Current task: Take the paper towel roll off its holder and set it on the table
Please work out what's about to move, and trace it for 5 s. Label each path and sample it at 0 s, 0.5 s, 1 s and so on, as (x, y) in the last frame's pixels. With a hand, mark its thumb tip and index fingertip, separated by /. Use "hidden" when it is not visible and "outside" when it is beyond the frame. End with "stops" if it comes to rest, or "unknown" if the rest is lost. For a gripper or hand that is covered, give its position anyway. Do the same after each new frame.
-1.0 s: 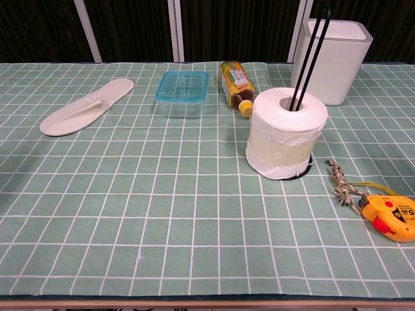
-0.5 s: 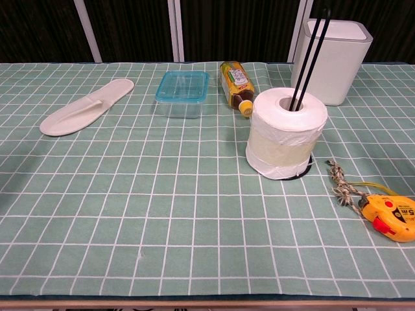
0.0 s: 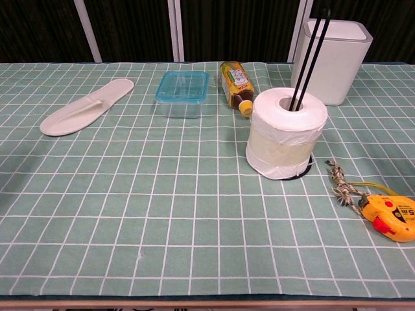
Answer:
white paper towel roll: (286, 133) (286, 133) (286, 133) (286, 133) (281, 132) (276, 125) (277, 111) (285, 62) (311, 1) hidden (402, 29)
black wire paper towel holder: (292, 111) (292, 111) (292, 111) (292, 111) (287, 110) (281, 106) (280, 102) (273, 103) (275, 99) stops
black five-fingered robot hand: outside outside (373, 124)/(379, 70) (307, 144)/(324, 95) (276, 151)/(295, 107) (268, 143)/(288, 104) (268, 125)/(289, 89) (276, 79)/(300, 40) outside outside outside

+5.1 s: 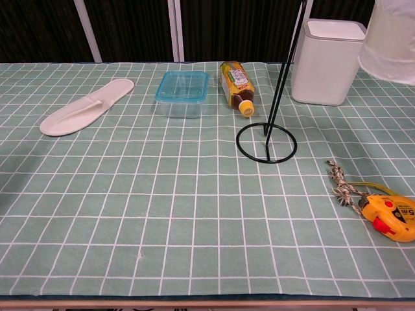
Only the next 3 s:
white paper towel roll: (402, 29) (370, 132) (296, 144) (260, 158) (252, 184) (254, 189) (254, 189)
black five-fingered robot hand: outside (391, 154)/(402, 104) (303, 170)/(317, 111) (265, 186)/(279, 128) (268, 208)/(273, 142) (300, 182)/(282, 110) outside

